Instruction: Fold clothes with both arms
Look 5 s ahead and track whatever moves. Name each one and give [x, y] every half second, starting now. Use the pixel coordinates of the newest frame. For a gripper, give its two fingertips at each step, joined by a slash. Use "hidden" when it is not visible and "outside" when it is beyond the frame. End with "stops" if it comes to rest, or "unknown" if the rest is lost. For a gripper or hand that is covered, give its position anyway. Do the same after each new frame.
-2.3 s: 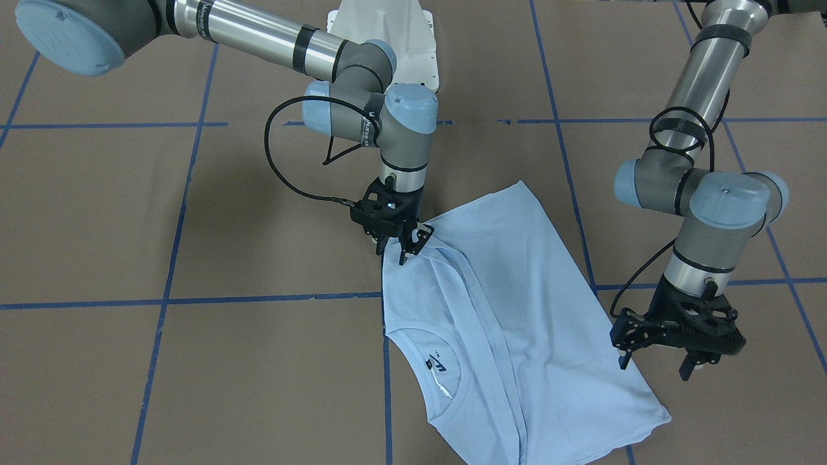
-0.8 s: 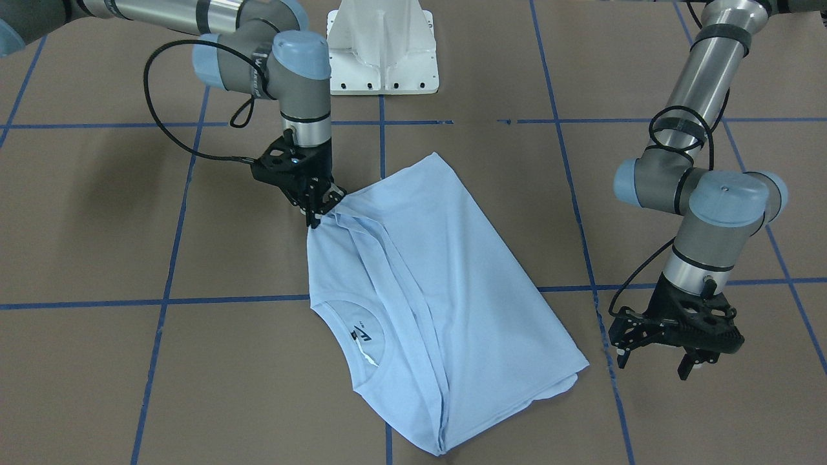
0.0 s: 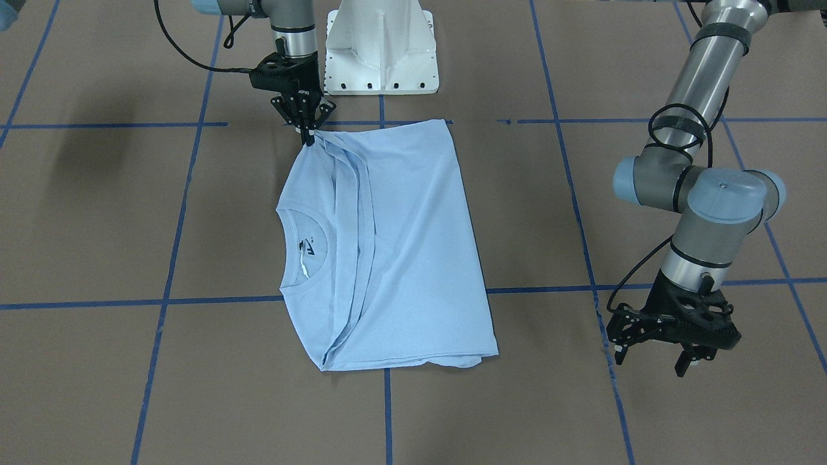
light blue T-shirt: [386, 251] [384, 246] [384, 245] [384, 245] [384, 245] [384, 245] [384, 245] [384, 244] [382, 242] [378, 237] [375, 234]
robot's right gripper: [310, 145]/[308, 145] [323, 135]/[309, 133] [347, 123]/[310, 126] [349, 122]/[321, 129] [342, 131]/[323, 136] [335, 140]/[322, 143] [329, 143]/[327, 144] [325, 144]/[325, 144] [291, 140]/[291, 140] [296, 121]/[296, 121] [304, 119]/[289, 122]

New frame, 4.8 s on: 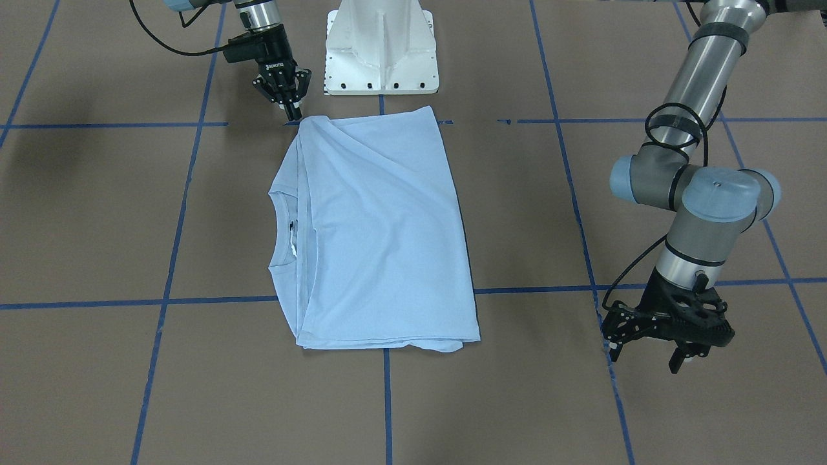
robot's left gripper: [670, 371]/[614, 359] [642, 337]/[591, 324] [545, 217]/[506, 204] [480, 148]/[451, 140] [453, 127]/[433, 126] [438, 117]/[417, 116] [435, 116]/[415, 116] stops
robot's right gripper: [297, 120]/[295, 120] [309, 118]/[278, 123] [311, 116]/[278, 124] [308, 122]/[277, 129] stops

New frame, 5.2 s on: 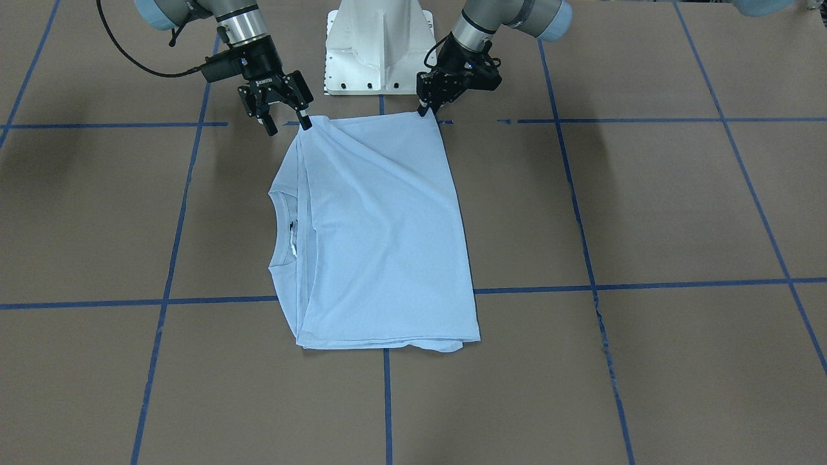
light blue T-shirt: [375, 234] [375, 234] [375, 234] [375, 234] [375, 234] [375, 234] [375, 234] [375, 233] [375, 228] [383, 187] [383, 163]
robot's left gripper: [429, 117]/[419, 116] [427, 118]/[426, 118] [426, 117]/[426, 117] [426, 117]/[425, 117] [425, 116]/[424, 116] [425, 116]/[424, 116] [425, 116]/[425, 116] [424, 115]/[424, 115] [431, 97]/[430, 97] [446, 41]/[445, 41] [452, 14]/[451, 13]
robot's right gripper: [307, 130]/[276, 136] [313, 133]/[286, 136] [309, 139]/[284, 135] [316, 139]/[290, 133] [314, 143]/[290, 137] [312, 144]/[292, 139] [313, 143]/[296, 139] [306, 143]/[306, 142] [308, 129]/[307, 128] [301, 92]/[300, 92] [296, 65]/[295, 65]

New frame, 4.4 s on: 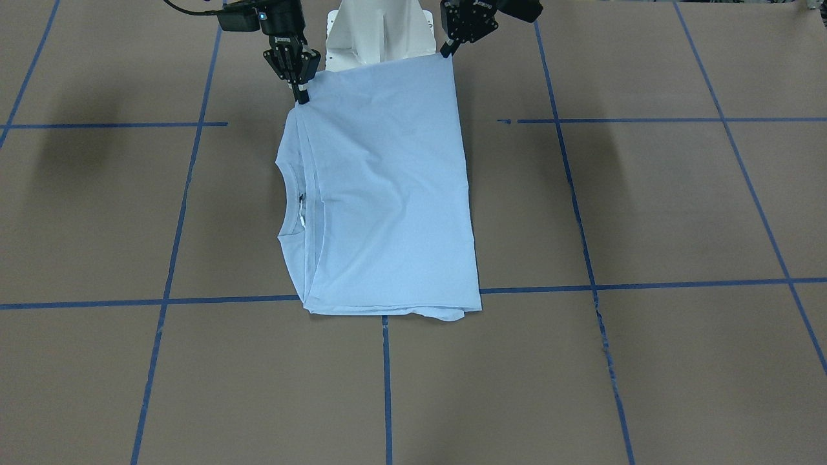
light blue T-shirt: [382, 192] [383, 168] [384, 160] [385, 182] [386, 201] [386, 207] [385, 210] stops
robot's left gripper: [444, 56]/[444, 56] [451, 12]/[450, 11] [447, 47]/[446, 47] [448, 105]/[447, 105] [468, 151]/[467, 151] [482, 204]/[481, 204] [482, 232]/[481, 232] [482, 235]/[481, 235] [482, 235]/[481, 235] [495, 219]/[456, 216] [496, 211]/[450, 206]
robot's right gripper: [303, 102]/[302, 102] [292, 63]/[291, 63] [310, 97]/[309, 97] [311, 147]/[310, 147] [316, 197]/[315, 197] [316, 205]/[315, 205] [317, 210]/[316, 209] [320, 234]/[319, 233] [312, 250]/[309, 248] [345, 244]/[313, 236] [360, 219]/[315, 214]

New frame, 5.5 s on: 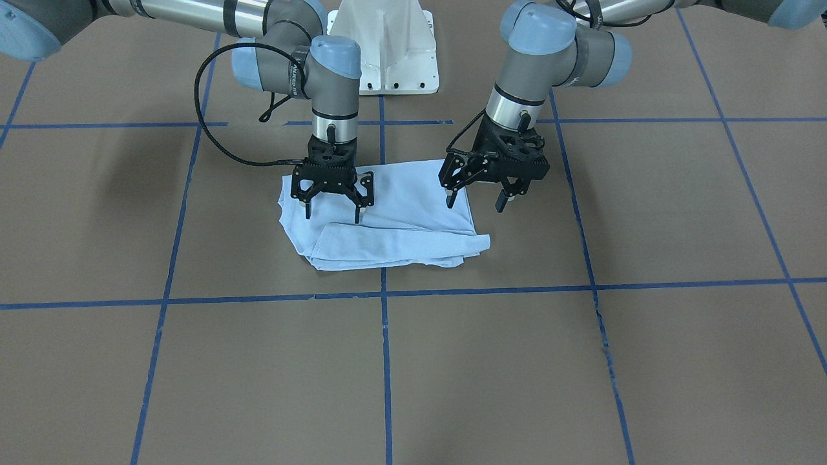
robot's left gripper: [496, 211]/[450, 206] [496, 211]/[450, 206] [496, 211]/[450, 206] [494, 214]/[449, 210] [489, 221]/[446, 220] [480, 234]/[437, 235] [495, 266]/[450, 270] [521, 310]/[474, 316] [538, 309]/[489, 305] stops
robot's right gripper: [354, 224]/[310, 220] [348, 229]/[304, 226] [319, 264]/[272, 258] [330, 275]/[280, 270] [336, 273]/[285, 269] [334, 274]/[283, 271] [333, 275]/[282, 271] [347, 257]/[296, 255] [372, 230]/[323, 229] [366, 230]/[321, 225] [357, 232]/[329, 228]

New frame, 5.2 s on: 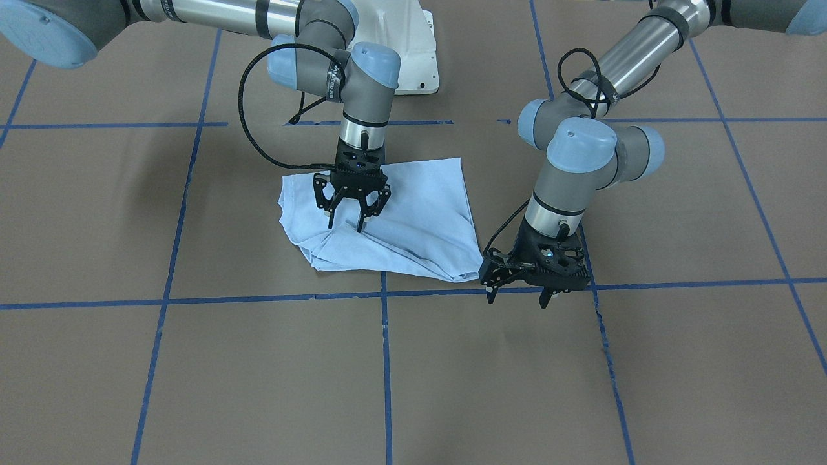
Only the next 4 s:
robot's right gripper: [358, 230]/[331, 227] [353, 231]/[331, 228] [342, 232]/[342, 232] [323, 256]/[323, 256] [326, 292]/[312, 290] [368, 280]/[320, 277] [367, 248]/[323, 242] [358, 243]/[329, 239] [361, 238]/[333, 234]

